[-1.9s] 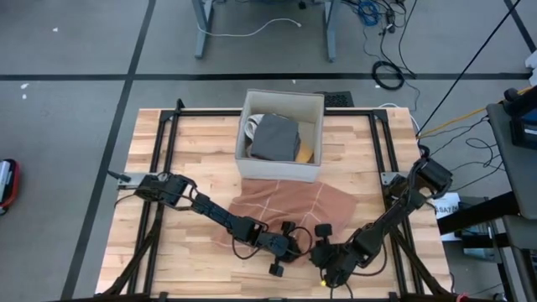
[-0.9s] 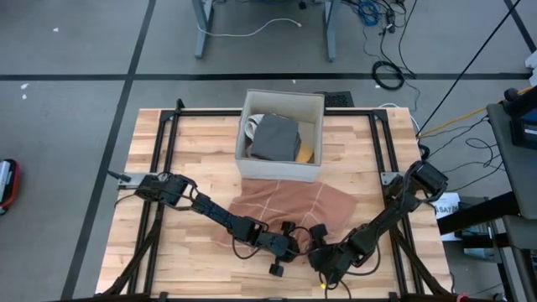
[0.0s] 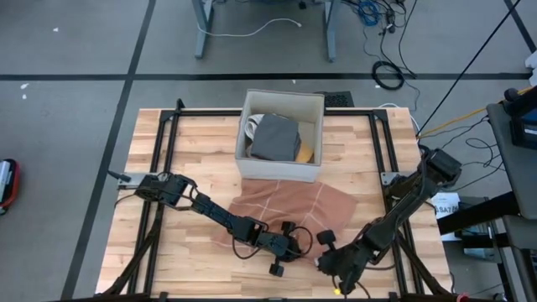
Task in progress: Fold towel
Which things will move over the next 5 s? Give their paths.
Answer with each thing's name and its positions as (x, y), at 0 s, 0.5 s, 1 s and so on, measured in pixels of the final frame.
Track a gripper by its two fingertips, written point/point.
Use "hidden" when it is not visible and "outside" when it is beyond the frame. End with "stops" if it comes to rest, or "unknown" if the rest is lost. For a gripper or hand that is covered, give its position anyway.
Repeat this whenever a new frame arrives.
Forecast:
robot's left gripper: (298, 253)/(297, 257) (298, 253)/(297, 257) (296, 259)/(295, 263) (280, 269)/(278, 273) (279, 270)/(277, 274) (279, 269)/(277, 273) (281, 266)/(279, 270) (291, 275)/(289, 279) (291, 278)/(289, 284) (293, 276)/(287, 288) (293, 276)/(287, 288)
robot's right gripper: (317, 267)/(317, 267) (328, 286)/(327, 283) (331, 266)/(330, 257) (342, 243)/(342, 236) (340, 225)/(341, 219) (338, 216)/(340, 211) (343, 195)/(345, 190) (334, 216)/(335, 210) (324, 236)/(324, 230) (318, 274)/(315, 267) (307, 289)/(303, 282)

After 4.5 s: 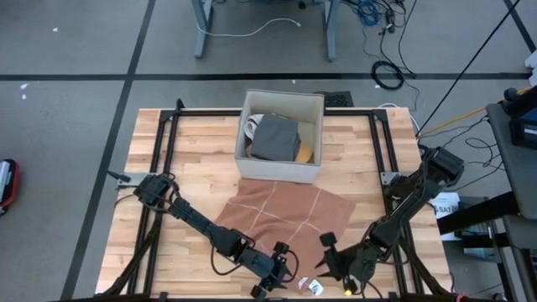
robot's left gripper: (293, 276)/(287, 288) (293, 276)/(287, 288) (293, 276)/(287, 288) (293, 275)/(288, 287) (293, 257)/(293, 269) (298, 248)/(299, 260) (292, 246)/(294, 258) (296, 244)/(297, 256) (300, 256)/(299, 265) (296, 264)/(296, 264) (278, 255)/(278, 255)
robot's right gripper: (318, 274)/(315, 267) (307, 289)/(303, 282) (303, 287)/(299, 280) (291, 260)/(290, 260) (297, 247)/(297, 247) (297, 246)/(297, 246) (300, 247)/(300, 247) (302, 250)/(302, 250) (302, 250)/(302, 250) (306, 251)/(305, 248) (327, 273)/(324, 265)

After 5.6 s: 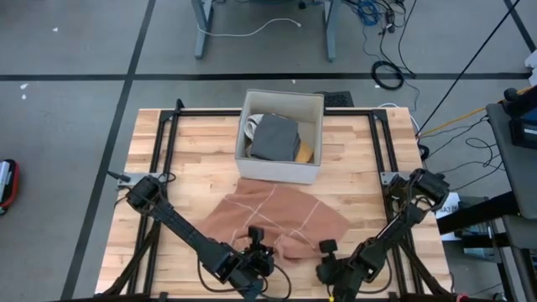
reddish-brown checked towel: (270, 224) (267, 225) (264, 226) (260, 227) (260, 227) (259, 227) (257, 227) (254, 227) (254, 227) (263, 232) (276, 232)
robot's left gripper: (276, 248)/(276, 248) (273, 262)/(273, 262) (269, 271)/(269, 271) (266, 278)/(266, 278) (267, 275)/(267, 275) (267, 275)/(267, 275) (267, 275)/(267, 275) (266, 278)/(266, 278) (265, 276)/(265, 276) (256, 271)/(256, 271) (258, 264)/(258, 264)
robot's right gripper: (317, 271)/(317, 268) (314, 242)/(314, 238) (312, 239)/(312, 234) (313, 231)/(312, 224) (321, 242)/(320, 236) (314, 238)/(312, 230) (314, 236)/(312, 225) (308, 233)/(306, 223) (308, 235)/(307, 234) (322, 245)/(322, 244) (338, 257)/(338, 257)

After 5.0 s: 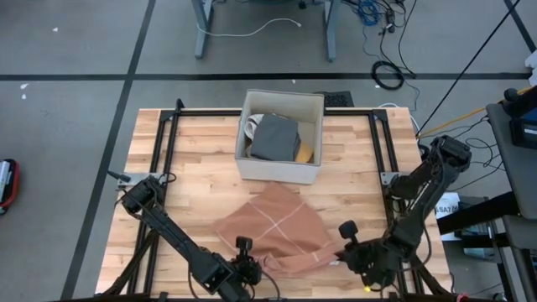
reddish-brown checked towel: (276, 232) (280, 232) (281, 232) (282, 232) (282, 232) (282, 232) (282, 232) (278, 227) (272, 224) (268, 222) (268, 222)
robot's left gripper: (258, 264)/(258, 264) (259, 251)/(259, 251) (257, 236)/(257, 236) (256, 239)/(256, 239) (257, 239)/(258, 245) (239, 229)/(241, 236) (265, 241)/(266, 248) (268, 247)/(267, 254) (250, 240)/(249, 247) (287, 241)/(286, 249) (291, 240)/(289, 247)
robot's right gripper: (338, 257)/(338, 257) (345, 263)/(345, 263) (349, 266)/(349, 265) (353, 268)/(352, 266) (344, 259)/(343, 255) (329, 257)/(329, 247) (327, 258)/(326, 248) (329, 261)/(328, 252) (330, 255)/(329, 246) (312, 256)/(311, 248) (306, 256)/(305, 248)

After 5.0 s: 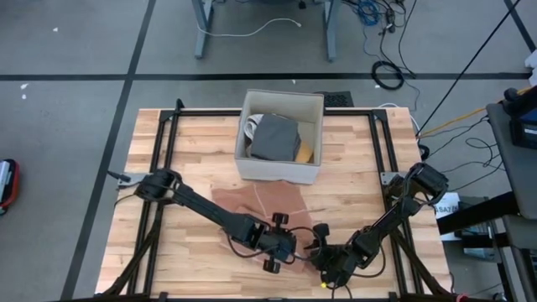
robot's left gripper: (291, 240)/(289, 247) (294, 243)/(292, 250) (304, 237)/(302, 244) (309, 244)/(305, 251) (310, 242)/(306, 253) (308, 252)/(303, 261) (309, 257)/(309, 258) (307, 264)/(307, 265) (306, 267)/(306, 267) stops
robot's right gripper: (306, 256)/(305, 248) (309, 248)/(309, 248) (317, 249)/(317, 249) (318, 255)/(318, 255) (314, 254)/(314, 254) (313, 255)/(313, 255) (315, 254)/(315, 254) (322, 255)/(321, 250) (322, 259)/(324, 250) (323, 258)/(327, 251) (325, 259)/(327, 255)

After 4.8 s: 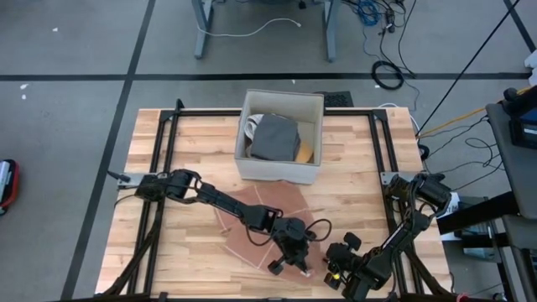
robot's left gripper: (306, 272)/(306, 272) (308, 268)/(308, 268) (315, 260)/(315, 260) (317, 254)/(317, 254) (318, 250)/(317, 251) (318, 249)/(317, 250) (319, 252)/(316, 256) (320, 251)/(317, 256) (320, 252)/(317, 257) stops
robot's right gripper: (326, 258)/(330, 251) (326, 252)/(326, 252) (319, 251)/(319, 251) (316, 254)/(316, 254) (320, 255)/(320, 255) (321, 257)/(321, 257) (321, 254)/(321, 254) (321, 255)/(321, 255) (321, 259)/(321, 259) (318, 256)/(318, 256) (318, 256)/(318, 256)

